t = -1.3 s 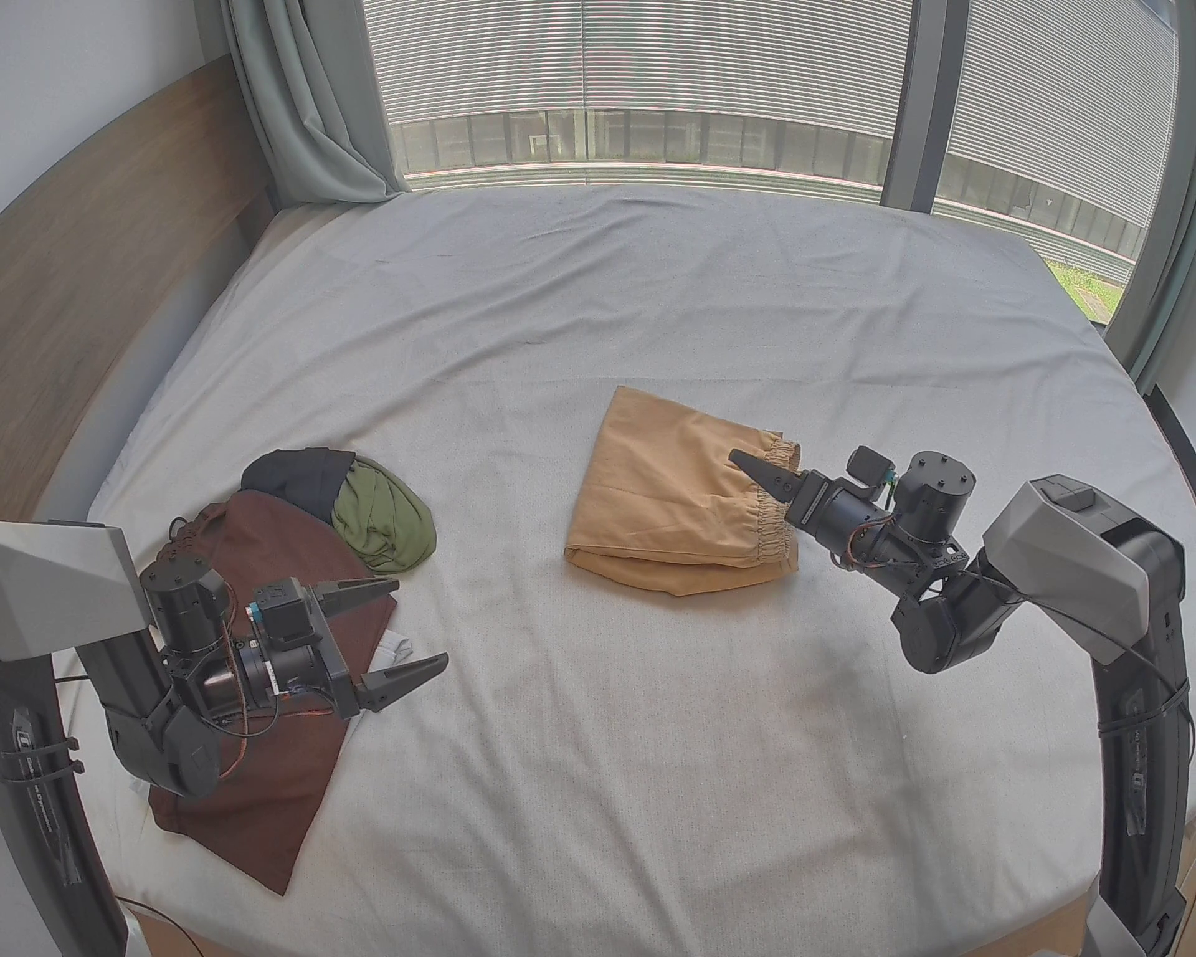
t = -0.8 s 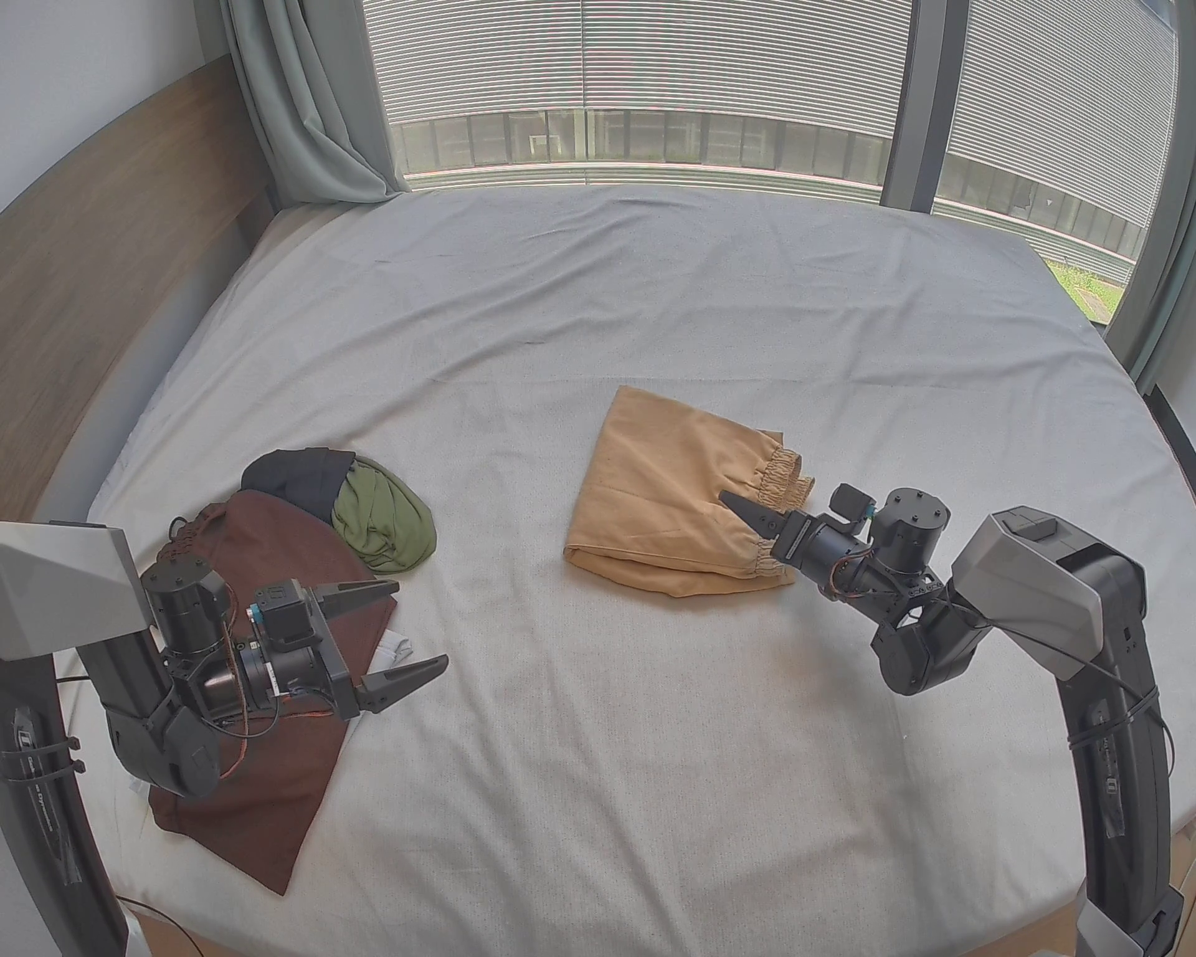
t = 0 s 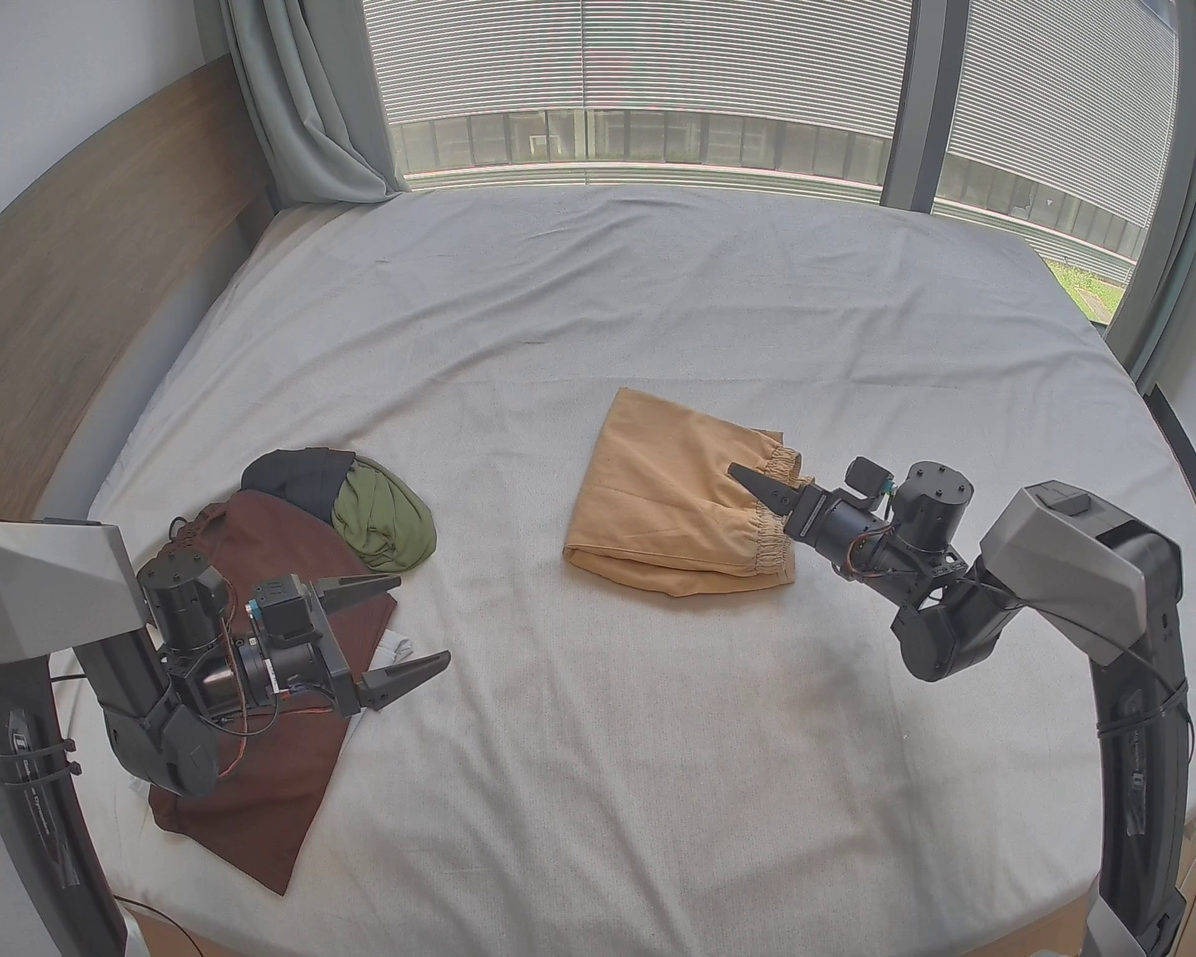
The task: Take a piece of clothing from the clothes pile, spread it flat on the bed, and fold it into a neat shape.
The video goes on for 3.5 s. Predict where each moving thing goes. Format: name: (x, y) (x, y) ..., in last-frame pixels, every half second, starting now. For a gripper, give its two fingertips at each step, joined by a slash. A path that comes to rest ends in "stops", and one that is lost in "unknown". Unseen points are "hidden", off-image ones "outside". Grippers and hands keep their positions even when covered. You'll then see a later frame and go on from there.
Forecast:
robot's left gripper: (401, 584)/(448, 658) (406, 560)/(454, 646) (420, 569)/(468, 684) (377, 573)/(429, 720) (309, 580)/(364, 762) (228, 590)/(290, 773) (164, 725)/(236, 898) (80, 795)/outside
robot's right gripper: (734, 466)/(773, 482) (783, 456)/(833, 458) (865, 451)/(922, 431) (972, 469)/(1025, 430) (1090, 459)/(1130, 417) outside outside (1146, 800)/outside

